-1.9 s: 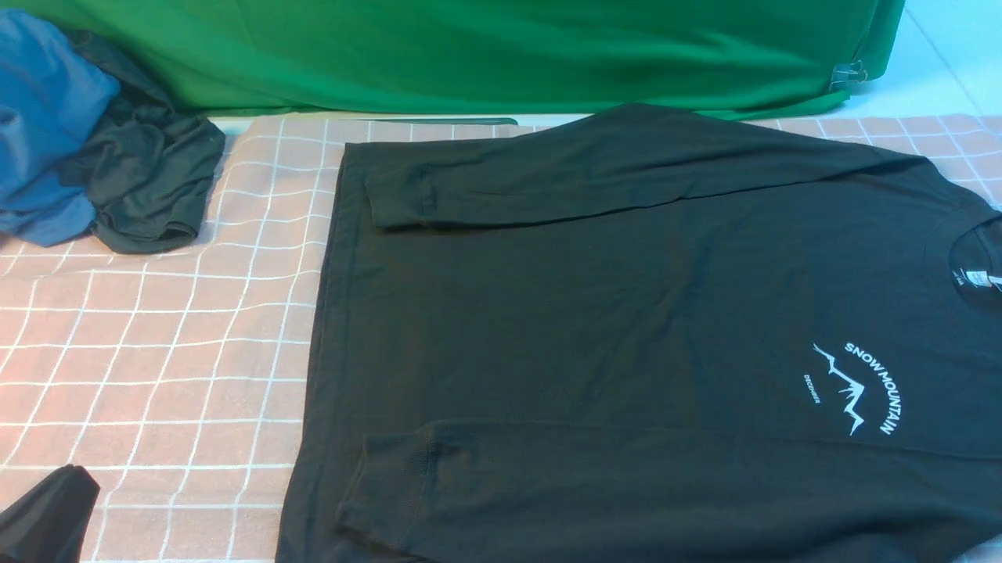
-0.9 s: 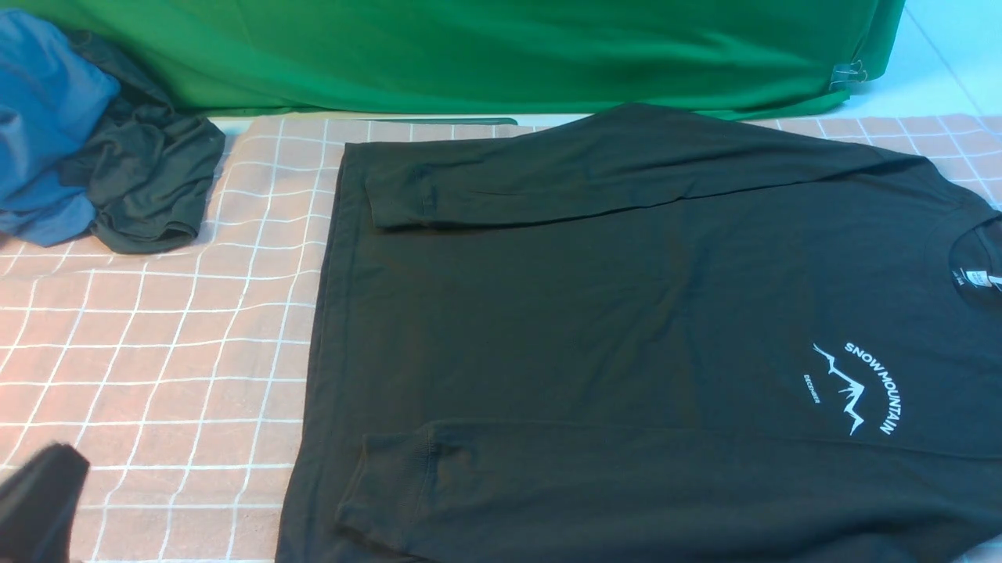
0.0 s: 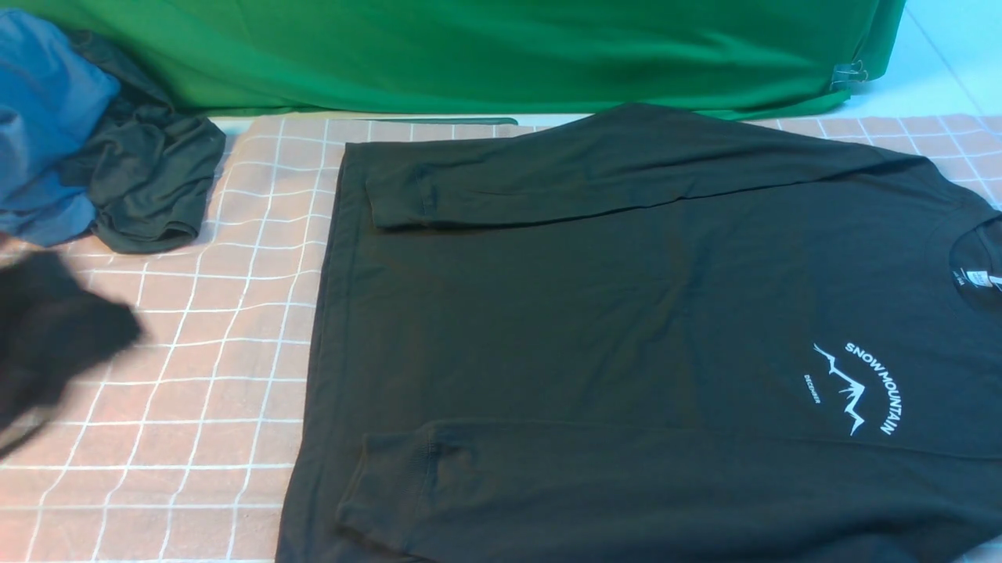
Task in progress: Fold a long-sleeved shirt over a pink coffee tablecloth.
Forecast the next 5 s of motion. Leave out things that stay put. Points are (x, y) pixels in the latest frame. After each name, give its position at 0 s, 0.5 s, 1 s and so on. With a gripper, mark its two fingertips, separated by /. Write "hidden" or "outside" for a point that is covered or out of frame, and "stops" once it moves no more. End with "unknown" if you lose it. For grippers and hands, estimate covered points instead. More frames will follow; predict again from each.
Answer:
robot's left gripper: (117, 324)/(119, 323) (312, 468)/(314, 467) (352, 491)/(357, 492) (335, 479)/(406, 485) (361, 492)/(394, 496) (382, 485)/(388, 486) (378, 416)/(384, 416) (379, 399)/(386, 399) (380, 399)/(387, 399) (372, 422)/(379, 422) (345, 465)/(354, 464)
robot's right gripper: outside outside outside (986, 367)/(992, 366) (982, 355)/(990, 354) stops

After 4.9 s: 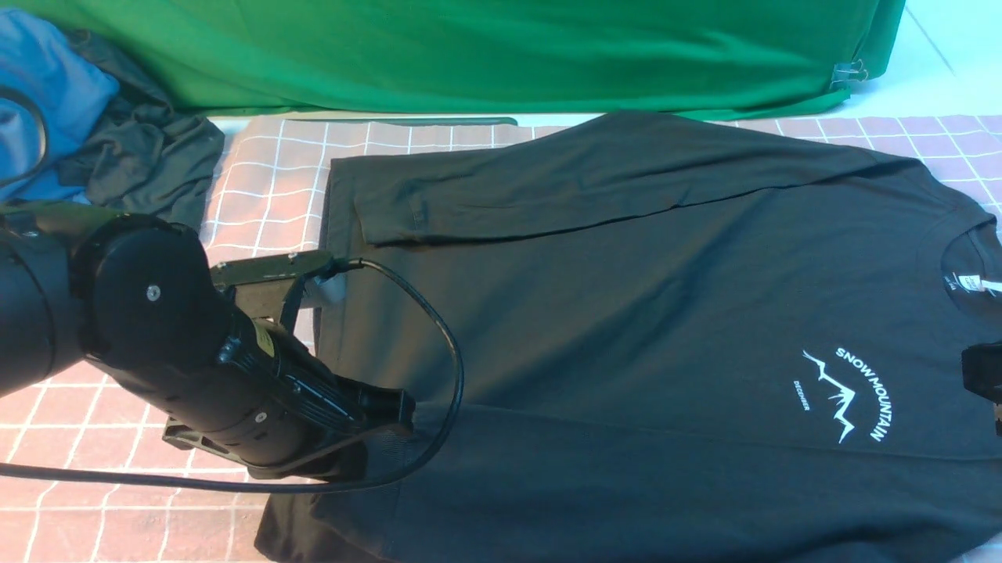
robot's left gripper: (347, 462)/(354, 462) (317, 467)/(379, 466) (335, 514)/(398, 512) (357, 520)/(366, 520) (367, 426)/(376, 426) (358, 403)/(367, 403) (350, 277)/(357, 278) (343, 289)/(359, 291) (320, 158)/(374, 136) (361, 230)/(407, 210) (388, 222)/(394, 219)
robot's right gripper: (978, 356)/(993, 354) (978, 356)/(992, 354) (978, 356)/(992, 354) (976, 356)/(995, 354) (973, 352)/(995, 349) (972, 350)/(995, 346) (969, 328)/(991, 324) stops

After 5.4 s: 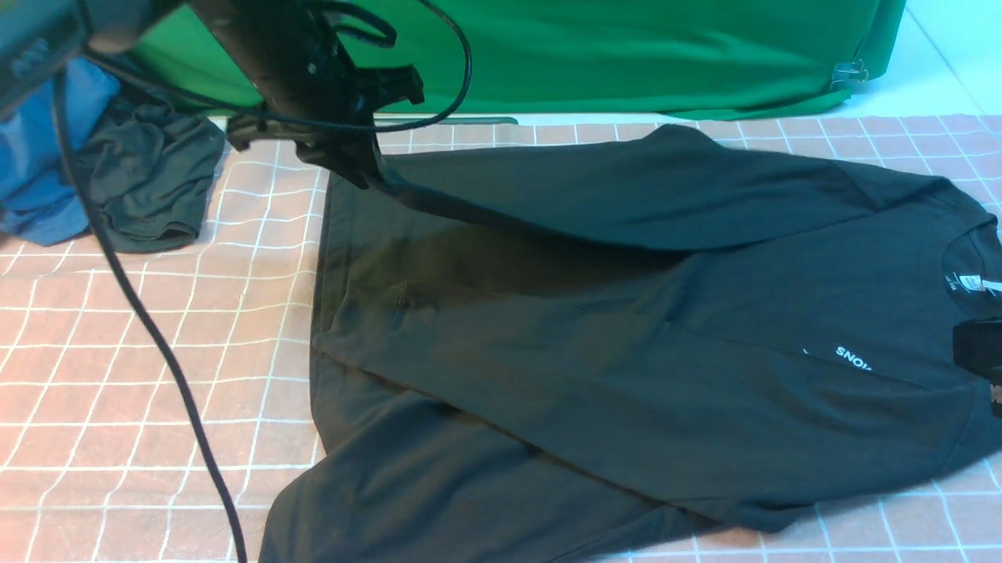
dark long-sleeved shirt: (626, 346) (624, 349) (623, 350) (623, 350) (623, 350) (623, 350) (616, 360) (611, 364) (607, 366) (607, 366) (617, 375)
robot's left gripper: (369, 174)/(377, 172) (347, 285)/(356, 284) (338, 344)/(351, 343) (281, 366)/(339, 356) (236, 556)/(310, 545) outside outside outside outside (234, 557)/(238, 557) (235, 554)/(240, 554)
robot's right gripper: (969, 331)/(991, 328) (969, 331)/(991, 328) (969, 331)/(991, 328) (974, 353)/(997, 350) (970, 348)/(992, 345) (956, 351)/(978, 348) (970, 409)/(993, 403) (969, 438)/(991, 432) (942, 502)/(993, 508) (870, 498)/(929, 514) (897, 484)/(905, 485)

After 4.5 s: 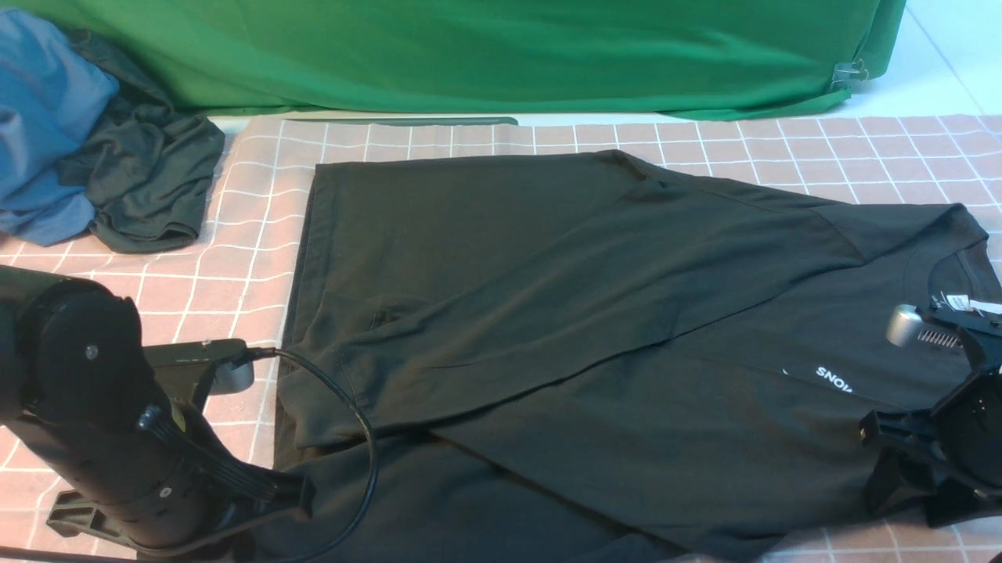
dark long-sleeved shirt: (607, 366) (617, 375) (624, 381) (626, 383) (626, 383) (626, 383) (626, 382) (629, 368) (629, 339) (624, 304) (626, 291)
robot's left gripper: (234, 557)/(238, 557) (235, 554)/(240, 554) outside (244, 526)/(248, 526) (243, 530)/(247, 530) (251, 525)/(255, 525) (255, 518)/(260, 518) (262, 519)/(266, 518) (267, 365)/(272, 364) (297, 245)/(300, 243) (324, 225)/(327, 223)
robot's right gripper: (870, 498)/(929, 514) (897, 484)/(905, 485) (965, 510)/(975, 511) (885, 395)/(911, 399) (909, 489)/(973, 495) (828, 520)/(881, 536) (802, 493)/(847, 509) (815, 482)/(823, 484) (824, 357)/(831, 358) (773, 259)/(779, 261) (754, 235)/(776, 245)

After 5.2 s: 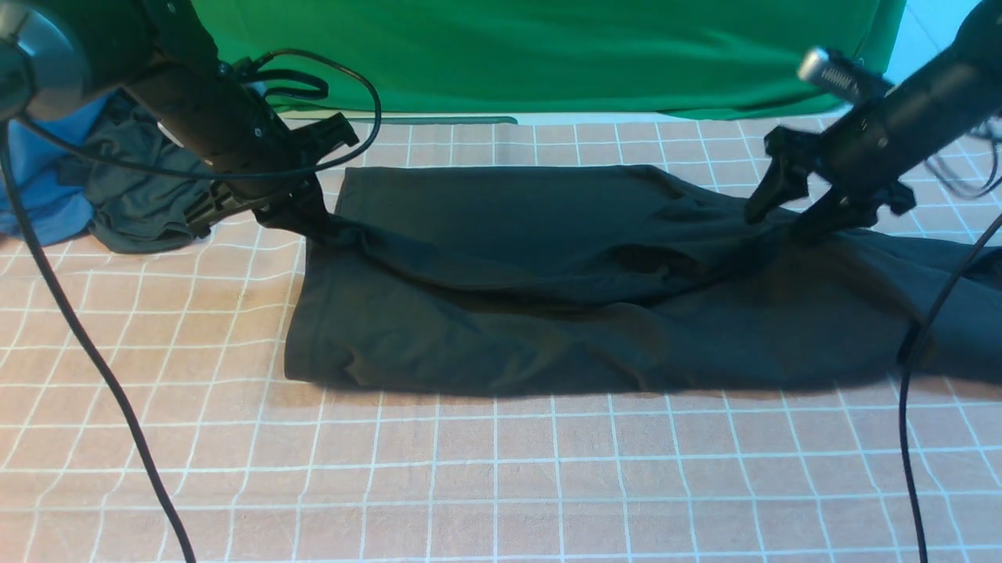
dark long-sleeved shirt: (626, 289) (626, 289) (626, 289) (626, 289) (626, 288) (625, 278) (628, 260) stops
robot's left gripper: (325, 231)/(328, 229) (331, 235)/(334, 233) (347, 227)/(349, 225) (348, 224)/(351, 223) (348, 221)/(351, 219) (344, 181)/(347, 180) (323, 153)/(325, 151) (322, 146)/(325, 144) (302, 145)/(336, 121) (425, 245)/(427, 244) (400, 295)/(401, 294)
robot's right gripper: (748, 210)/(792, 230) (718, 277)/(750, 262) (730, 261)/(759, 227) (713, 274)/(737, 226) (700, 250)/(709, 231) (691, 192)/(694, 187) (730, 157)/(734, 154) (716, 162)/(720, 158) (706, 134)/(733, 119) (693, 194)/(696, 193) (704, 158)/(706, 157)

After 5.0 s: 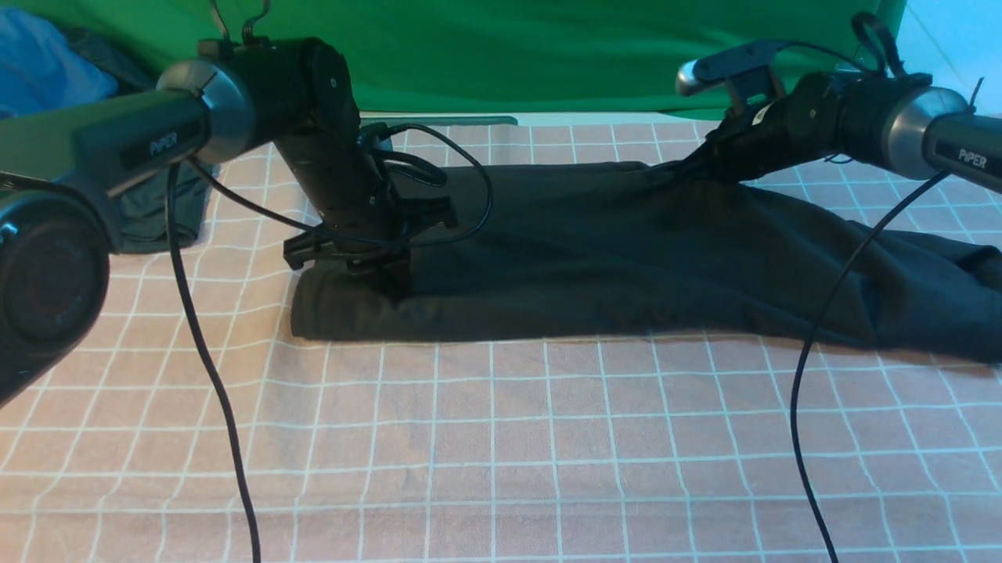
robot's left gripper: (400, 295)/(401, 294) (365, 215)/(367, 215) (375, 265)/(377, 264) (387, 304)/(388, 304) (388, 305)/(389, 305) (388, 304)/(390, 304) (389, 305)/(391, 305) (386, 257)/(387, 257) (415, 269)/(416, 269) (413, 301)/(415, 301) (412, 301)/(414, 301)
robot's right gripper: (704, 158)/(706, 157) (829, 121)/(832, 121) (947, 287)/(978, 288) (931, 276)/(983, 279) (946, 289)/(953, 289) outside (996, 195)/outside outside outside (973, 314)/outside outside

